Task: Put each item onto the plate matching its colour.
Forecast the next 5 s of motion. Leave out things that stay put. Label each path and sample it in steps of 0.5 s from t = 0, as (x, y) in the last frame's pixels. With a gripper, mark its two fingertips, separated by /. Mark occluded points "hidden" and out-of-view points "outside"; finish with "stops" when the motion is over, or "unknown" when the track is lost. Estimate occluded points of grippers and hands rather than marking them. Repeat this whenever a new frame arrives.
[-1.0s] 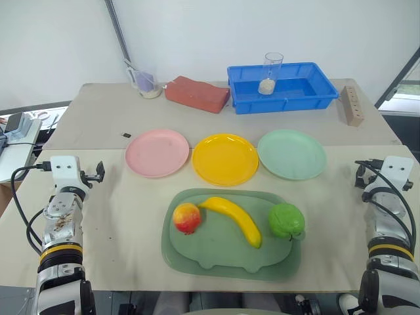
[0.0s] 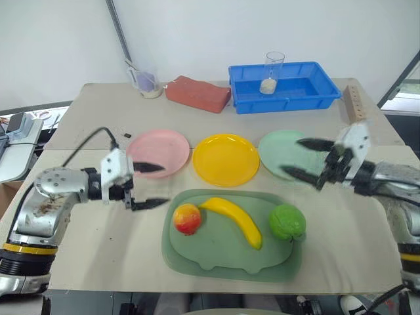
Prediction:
red-yellow apple: (187, 219) (190, 216) (190, 216) (180, 193) (166, 167) (156, 146) (153, 147) (151, 148) (151, 148) (151, 148) hidden
yellow banana: (236, 216) (236, 216) (236, 216) (236, 216) (236, 216) (236, 216) (236, 216) (236, 216) (238, 214) (230, 159) (228, 152)
left gripper: (165, 169)/(170, 199) (193, 198)/(190, 232) (198, 200)/(196, 230) (182, 178)/(187, 200) (162, 150)/(175, 165) (144, 114)/(163, 127) (179, 149)/(188, 169) (214, 185)/(212, 211) (219, 193)/(219, 212) (207, 153)/(214, 165) (210, 145)/(215, 164)
right gripper: (295, 141)/(279, 167) (249, 190)/(247, 227) (245, 186)/(244, 224) (243, 168)/(236, 203) (240, 145)/(227, 177) (244, 135)/(226, 163) (252, 157)/(237, 188) (260, 180)/(247, 213) (263, 174)/(249, 209) (265, 157)/(248, 187) (276, 162)/(260, 190)

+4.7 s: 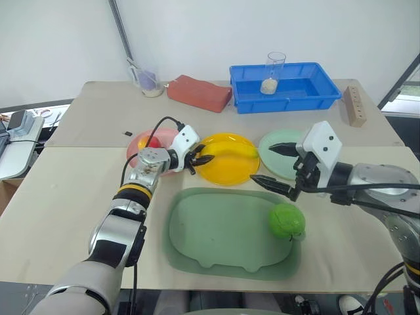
green round fruit: (287, 221) (286, 220) (285, 220) (283, 217) (282, 213) (284, 185) (291, 141) (293, 143) (291, 146) (290, 148) (288, 151)
left gripper: (206, 145)/(215, 156) (212, 146)/(215, 169) (222, 167)/(215, 200) (230, 174)/(224, 210) (239, 180)/(233, 219) (235, 161)/(235, 195) (228, 134)/(238, 163) (224, 137)/(234, 166) (218, 136)/(228, 164) (211, 134)/(222, 162) (206, 135)/(216, 163)
right gripper: (268, 148)/(249, 176) (281, 171)/(267, 200) (293, 198)/(287, 230) (289, 199)/(283, 224) (285, 200)/(280, 219) (289, 175)/(282, 189) (298, 135)/(285, 144) (300, 140)/(282, 151) (300, 144)/(282, 155) (299, 149)/(282, 160) (302, 152)/(286, 164)

